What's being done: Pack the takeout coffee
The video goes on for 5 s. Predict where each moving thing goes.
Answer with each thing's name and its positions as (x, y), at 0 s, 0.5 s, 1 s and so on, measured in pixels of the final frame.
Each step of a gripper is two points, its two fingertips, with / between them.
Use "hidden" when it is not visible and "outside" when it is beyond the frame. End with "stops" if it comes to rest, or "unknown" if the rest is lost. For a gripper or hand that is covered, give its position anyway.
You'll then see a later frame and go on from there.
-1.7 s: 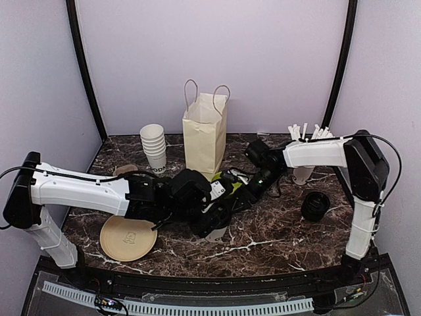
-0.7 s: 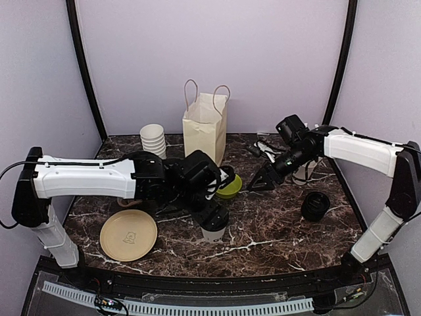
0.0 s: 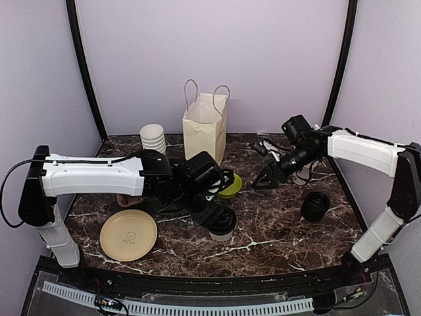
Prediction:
white paper coffee cup: (222, 228) (224, 230) (224, 230) (224, 230) (238, 212) (261, 185) (266, 179) stops
black cup lid: (222, 219) (224, 218) (224, 220) (224, 221) (239, 200) (263, 172) (267, 167) stops
robot's left gripper: (204, 203)/(218, 217) (189, 180)/(209, 197) (166, 158)/(191, 168) (163, 164)/(188, 174) (164, 165)/(189, 175) (165, 163)/(189, 173) (165, 164)/(189, 174) (165, 163)/(189, 174) (142, 108)/(158, 109) (154, 124)/(166, 126) (157, 127)/(167, 129)
robot's right gripper: (253, 187)/(259, 180) (257, 186)/(261, 175) (236, 225)/(232, 198) (228, 231)/(224, 208) (234, 219)/(233, 199) (266, 174)/(273, 162) (263, 170)/(274, 158) (274, 154)/(286, 139) (278, 181)/(286, 168) stops

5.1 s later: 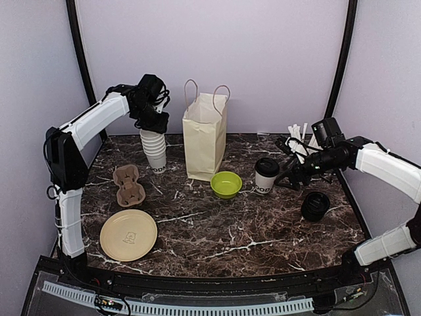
white paper coffee cup: (153, 140) (153, 140) (152, 140) (152, 139) (152, 135) (155, 129) (177, 128) (221, 191) (232, 216) (234, 222) (235, 222)
robot's left gripper: (157, 129)/(165, 131) (158, 130)/(164, 132) (159, 132)/(162, 133) (158, 134)/(160, 135) (160, 131)/(160, 132) (162, 121)/(163, 121) (184, 117)/(185, 118) (227, 193)/(228, 194) (243, 218)/(244, 219) (241, 215)/(246, 226) (240, 205)/(246, 217)
robot's right gripper: (276, 183)/(284, 169) (275, 183)/(283, 169) (275, 183)/(283, 169) (275, 183)/(283, 169) (275, 182)/(283, 168) (275, 182)/(282, 168) (279, 188)/(288, 173) (307, 192)/(318, 177) (320, 217)/(325, 201) (320, 218)/(323, 204) (318, 215)/(319, 208)

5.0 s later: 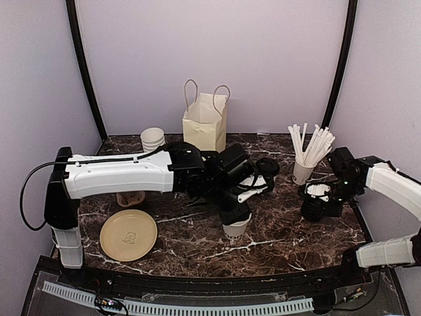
black cup lid: (317, 201) (317, 201) (317, 188) (294, 152) (286, 139) (287, 138) (287, 138) (287, 137) (274, 144) (252, 166) (233, 198)
robot's left gripper: (240, 207)/(246, 219) (238, 201)/(244, 213) (237, 193)/(245, 208) (239, 149)/(255, 179) (258, 130)/(277, 164) (274, 123)/(291, 155) (276, 124)/(290, 153) (279, 126)/(292, 152) (271, 140)/(282, 162) (241, 158)/(252, 176) (225, 189)/(235, 206)
robot's right gripper: (318, 215)/(320, 208) (317, 214)/(317, 210) (315, 198)/(315, 197) (293, 152)/(293, 151) (295, 145)/(293, 144) (294, 145)/(292, 144) (294, 144)/(292, 143) (294, 143)/(292, 142) (298, 152)/(293, 142) (284, 174)/(289, 168) (273, 189)/(276, 184)

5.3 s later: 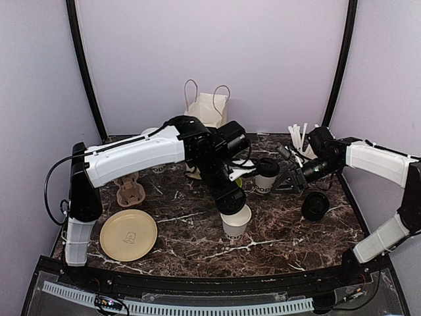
black cup lid: (232, 201) (234, 205) (235, 209) (237, 211) (237, 210) (237, 210) (237, 210) (237, 212) (231, 213) stops
robot's left gripper: (225, 192)/(235, 209) (227, 196)/(237, 213) (229, 199)/(238, 215) (230, 197)/(243, 220) (216, 181)/(233, 204) (216, 188)/(236, 198) (225, 200)/(240, 207) (227, 203)/(240, 209) (218, 207)/(232, 212) (207, 198)/(228, 206) (207, 184)/(223, 188)
robot's right gripper: (272, 191)/(274, 186) (272, 193)/(274, 188) (272, 194)/(274, 190) (271, 195)/(273, 191) (269, 198)/(270, 196) (257, 214)/(258, 215) (254, 213)/(254, 214) (252, 215)/(253, 216) (247, 206)/(249, 206) (248, 198)/(251, 198) (244, 222)/(247, 218)

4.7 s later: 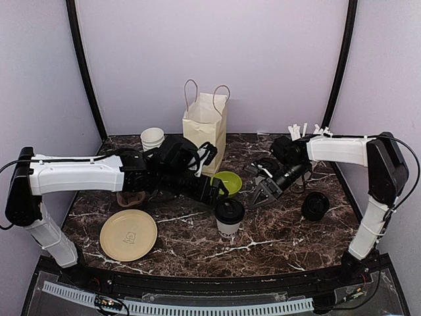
white paper coffee cup: (228, 223) (228, 223) (228, 223) (225, 221) (223, 219) (222, 219) (222, 219) (223, 217) (223, 217) (226, 216) (235, 215)
black cup lid: (230, 211) (228, 211) (228, 211) (225, 209) (223, 207) (222, 208) (222, 208) (223, 205) (223, 205) (226, 204) (235, 202)
robot's left gripper: (206, 187)/(227, 194) (211, 190)/(225, 193) (215, 201)/(224, 203) (212, 203)/(220, 204) (203, 195)/(221, 197) (204, 199)/(217, 201) (207, 200)/(219, 202) (210, 170)/(230, 174) (165, 156)/(189, 157) (159, 159)/(183, 161) (159, 159)/(183, 162)
robot's right gripper: (250, 208)/(253, 207) (242, 222)/(246, 218) (239, 220)/(244, 218) (239, 216)/(245, 214) (239, 201)/(244, 198) (234, 215)/(239, 213) (235, 215)/(240, 215) (242, 186)/(246, 177) (225, 207)/(225, 183) (223, 212)/(223, 191) (229, 211)/(229, 192)

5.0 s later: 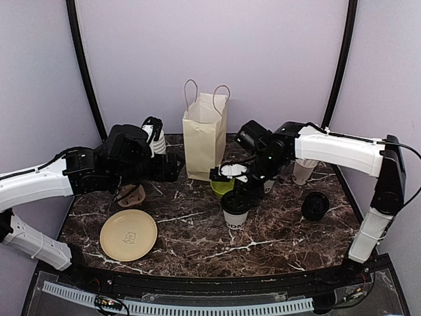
white paper coffee cup: (236, 215) (280, 194) (294, 184) (291, 185) stops
black cup lid: (236, 202) (282, 182) (298, 172) (294, 174) stops
cream paper bag with handles: (205, 136) (205, 136) (205, 136) (205, 136) (205, 136) (205, 136) (202, 119) (213, 138) (227, 180) (237, 210) (237, 199)
robot's left gripper: (159, 159)/(184, 162) (167, 160)/(191, 165) (166, 147)/(191, 152) (168, 118)/(195, 121) (178, 102)/(201, 103) (190, 108)/(195, 107) (195, 92)/(195, 92) (191, 74)/(191, 74) (221, 145)/(221, 145) (244, 165)/(244, 165) (240, 152)/(246, 161)
robot's right gripper: (236, 209)/(237, 190) (279, 187)/(285, 172) (292, 175)/(302, 164) (288, 178)/(300, 165) (290, 162)/(302, 151) (290, 161)/(301, 150) (290, 159)/(301, 149) (297, 138)/(311, 127) (300, 134)/(314, 124) (298, 141)/(311, 131) (295, 143)/(308, 133)

